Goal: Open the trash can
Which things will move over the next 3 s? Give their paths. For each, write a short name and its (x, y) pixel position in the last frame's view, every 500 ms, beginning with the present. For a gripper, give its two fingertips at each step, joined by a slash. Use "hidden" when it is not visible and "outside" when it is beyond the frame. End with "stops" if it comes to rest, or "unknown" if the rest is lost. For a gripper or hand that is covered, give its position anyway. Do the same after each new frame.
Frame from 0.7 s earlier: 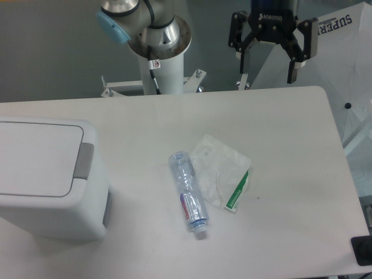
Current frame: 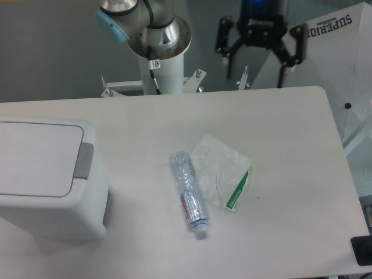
gripper: (286, 82)/(240, 75) (231, 120)/(182, 115) (175, 151)/(128, 143) (146, 167)/(101, 155) (138, 173)/(94, 161) (135, 173)/(90, 162) (131, 176)/(87, 164)

